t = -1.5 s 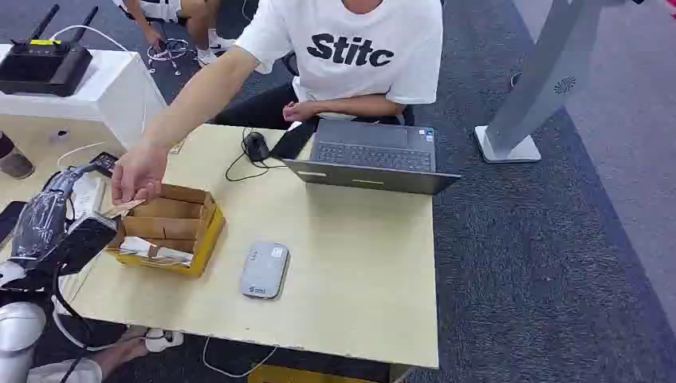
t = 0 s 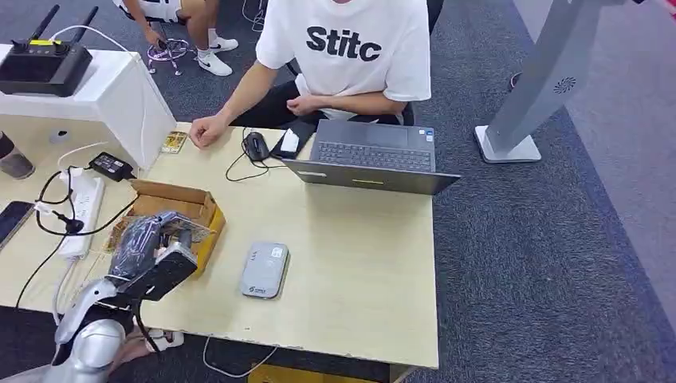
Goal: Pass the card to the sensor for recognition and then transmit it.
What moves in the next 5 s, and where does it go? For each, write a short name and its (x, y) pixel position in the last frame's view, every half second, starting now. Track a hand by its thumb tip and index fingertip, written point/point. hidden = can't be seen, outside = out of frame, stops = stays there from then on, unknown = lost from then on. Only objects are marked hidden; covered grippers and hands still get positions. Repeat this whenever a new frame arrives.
beige patterned card: (193, 230) (210, 237) (226, 245) (240, 251) (242, 250) (244, 250) (217, 222) (167, 173) (168, 146) (200, 150) (208, 149)
grey card reader: (264, 270) (264, 270) (264, 270) (265, 270) (271, 270) (277, 270) stops
robot hand: (187, 235)/(185, 223) (204, 243)/(203, 231) (221, 251)/(220, 239) (235, 257)/(235, 245) (237, 257)/(236, 245) (239, 257)/(237, 245) (215, 230)/(210, 216) (166, 182)/(158, 165) (150, 165)/(115, 121) (140, 197)/(96, 130) (106, 260)/(98, 179)
human hand on the left: (198, 141)/(194, 141) (195, 139)/(191, 139) (192, 138)/(188, 137) (194, 143)/(190, 143) (214, 174)/(210, 182) (234, 205)/(230, 220) (228, 207)/(216, 218) (190, 170)/(177, 178) (183, 142)/(169, 150) (198, 138)/(189, 136) (204, 138)/(198, 136)

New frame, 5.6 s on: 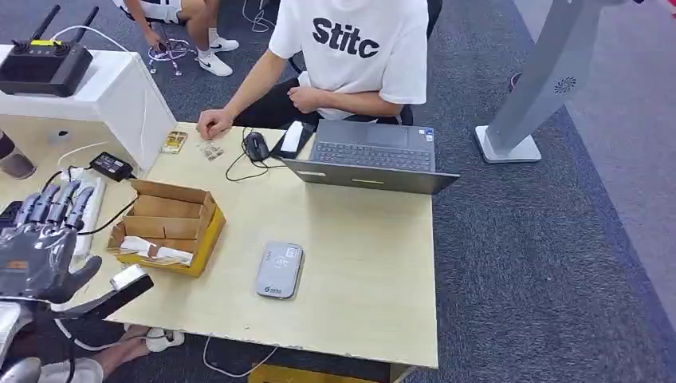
yellow patterned card: hidden hidden hidden hidden hidden (169, 255) (146, 224) (108, 171) (120, 135) (144, 104) (169, 145)
robot hand: (99, 260)/(91, 187) (142, 271)/(133, 205) (148, 273)/(144, 209) (155, 274)/(155, 213) (164, 269)/(167, 232) (166, 259)/(169, 249) (144, 228)/(146, 218) (105, 179)/(107, 166) (116, 164)/(96, 126) (140, 157)/(91, 89) (48, 219)/(19, 212)
human hand on the left: (205, 138)/(201, 134) (204, 138)/(199, 134) (205, 151)/(191, 150) (206, 164)/(184, 166) (198, 187)/(177, 190) (197, 189)/(179, 194) (168, 179)/(155, 187) (119, 161)/(115, 177) (126, 133)/(121, 149) (146, 103)/(139, 116) (177, 135)/(168, 138)

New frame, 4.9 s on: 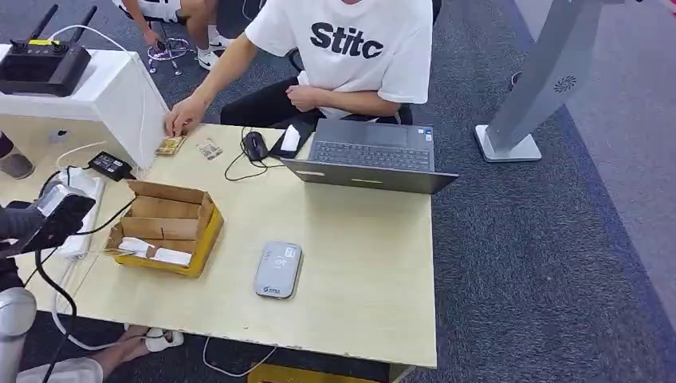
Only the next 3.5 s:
robot hand: (50, 206)/(23, 203) (42, 271)/(4, 250) outside outside outside outside outside outside
human hand on the left: (176, 134)/(169, 135) (182, 140)/(163, 148) (181, 142)/(167, 151) (183, 137)/(168, 145) (233, 88)/(224, 90) (274, 56)/(268, 54) (289, 54)/(279, 51) (304, 52)/(289, 48)
human hand on the right: (287, 89)/(288, 97) (287, 90)/(288, 97) (288, 90)/(289, 97) (288, 91)/(289, 99) (284, 89)/(288, 98) (284, 80)/(289, 89) (287, 68)/(291, 76) (290, 56)/(294, 63)

